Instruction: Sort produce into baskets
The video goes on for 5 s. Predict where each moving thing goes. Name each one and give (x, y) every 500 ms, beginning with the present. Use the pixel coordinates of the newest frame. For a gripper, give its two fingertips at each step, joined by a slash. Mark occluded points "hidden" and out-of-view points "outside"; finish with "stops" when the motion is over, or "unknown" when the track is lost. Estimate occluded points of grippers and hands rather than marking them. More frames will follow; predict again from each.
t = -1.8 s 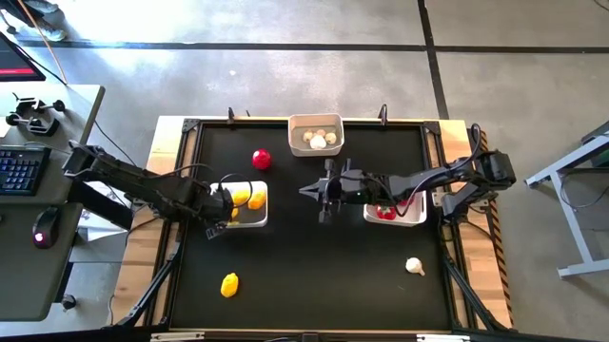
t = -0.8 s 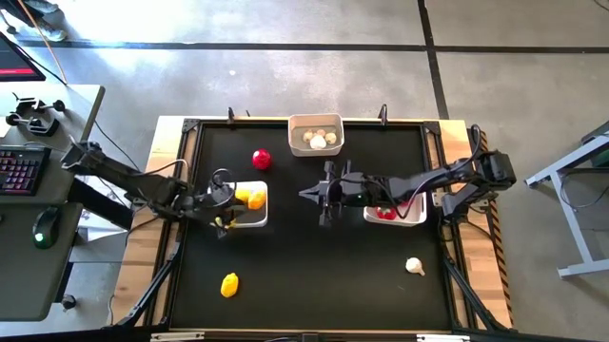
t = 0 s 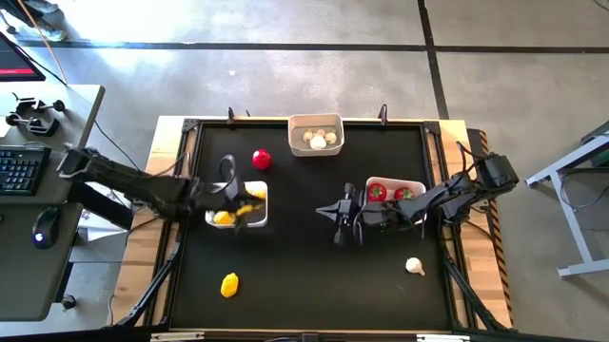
red tomato: (262, 160) (262, 160) (262, 160) (261, 159) (260, 159) (257, 159) (263, 165) (280, 180) (296, 186) (305, 187) (305, 188)
left gripper: (264, 199)/(263, 203) (264, 152)/(259, 163) (270, 146)/(257, 163) (268, 151)/(254, 167) (266, 152)/(252, 167) (264, 153)/(251, 168) (267, 158)/(256, 171) (280, 173)/(273, 183) (296, 179)/(289, 188) (303, 180)/(295, 189) (303, 181)/(295, 191)
right gripper: (316, 209)/(316, 212) (315, 204)/(315, 207) (315, 208)/(315, 210) (315, 212)/(315, 214) (315, 212)/(315, 214) (315, 212)/(315, 214) (317, 211)/(317, 213) (319, 201)/(317, 211) (320, 189)/(313, 209) (314, 182)/(306, 203) (311, 180)/(304, 199)

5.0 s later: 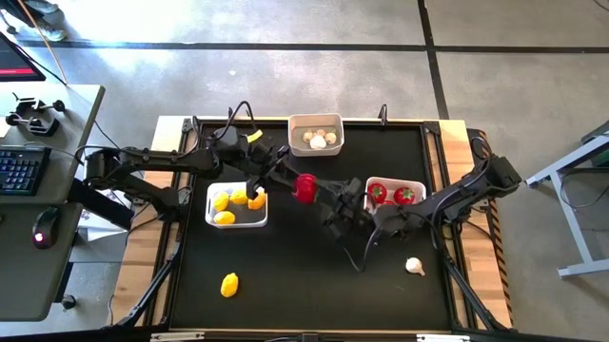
red tomato: (305, 188) (305, 189) (310, 181) (344, 183) (368, 189) hidden hidden (411, 210) stops
left gripper: (303, 181)/(295, 191) (303, 181)/(295, 191) (306, 163)/(300, 181) (307, 165)/(303, 183) (307, 167)/(304, 185) (307, 168)/(304, 185) (307, 168)/(304, 185) (307, 168)/(304, 185) (308, 168)/(304, 185) (308, 169)/(304, 186) (304, 186)/(300, 204)
right gripper: (311, 180)/(304, 199) (311, 181)/(304, 199) (318, 174)/(309, 192) (349, 176)/(342, 193) (383, 184)/(375, 200) (404, 193)/(397, 209) (412, 198)/(405, 215) (414, 200)/(407, 218) (414, 199)/(406, 219) (414, 199)/(406, 219) (412, 193)/(388, 206)

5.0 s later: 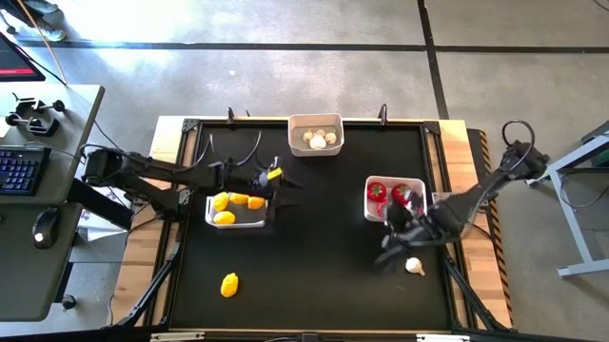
white garlic bulb: (414, 266) (414, 266) (414, 266) (414, 266) (405, 263) (381, 256) (358, 249) (335, 195) (315, 140) (304, 136) (303, 142)
left gripper: (304, 186)/(300, 204) (297, 217)/(293, 225) (295, 223)/(291, 231) (294, 223)/(290, 232) (292, 221)/(289, 230) (288, 217)/(285, 225) (284, 212)/(281, 220) stops
right gripper: (412, 193)/(388, 206) (422, 238)/(403, 243) (422, 251)/(402, 255) (422, 259)/(404, 262) (411, 259)/(397, 263) (387, 251)/(376, 259) (364, 243)/(354, 255) (340, 188)/(334, 202) (318, 134)/(314, 148) (307, 131)/(302, 144) (307, 136)/(300, 149)

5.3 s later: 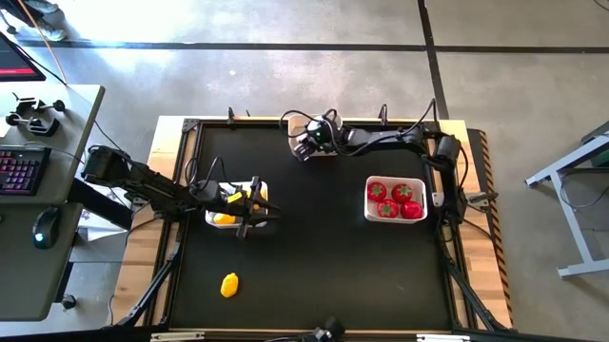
left gripper: (281, 209)/(279, 218) (281, 209)/(279, 218) (277, 221)/(273, 228) (263, 242)/(254, 250) (243, 270)/(226, 280) (241, 274)/(223, 284) (240, 278)/(220, 287) (238, 274)/(219, 285) (236, 268)/(220, 283) stops
right gripper: (307, 136)/(299, 150) (307, 135)/(299, 150) (308, 152)/(305, 160) (314, 168)/(313, 172) (323, 184)/(323, 187) stops

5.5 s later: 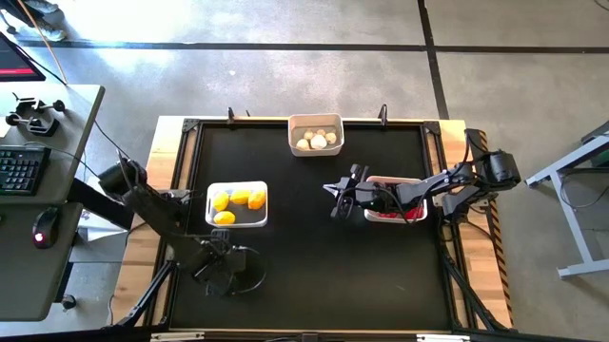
left gripper: (233, 265)/(220, 276) (247, 222)/(237, 234) (249, 207)/(241, 221) (248, 207)/(240, 221) (250, 203)/(241, 220) (257, 199)/(251, 213) (264, 194)/(262, 202) (265, 184)/(264, 187) (252, 181)/(251, 184) (238, 177)/(237, 180) (236, 173)/(236, 176)
right gripper: (323, 185)/(323, 188) (323, 186)/(323, 189) (323, 186)/(323, 189) (323, 186)/(323, 189) (323, 186)/(323, 189) (324, 187)/(324, 190) (332, 188)/(332, 191) (350, 188)/(350, 191) (363, 188)/(363, 191) (370, 182)/(370, 185) (380, 175)/(379, 178)

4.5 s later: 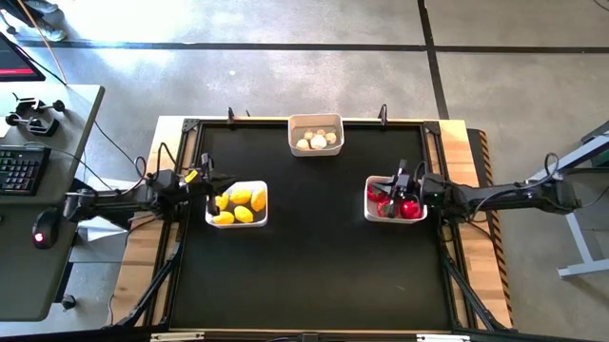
left gripper: (238, 177)/(237, 180) (236, 173)/(236, 176) (235, 169)/(235, 172) (234, 166)/(234, 168) stops
right gripper: (370, 182)/(370, 185) (380, 175)/(379, 178) (387, 165)/(386, 168) stops

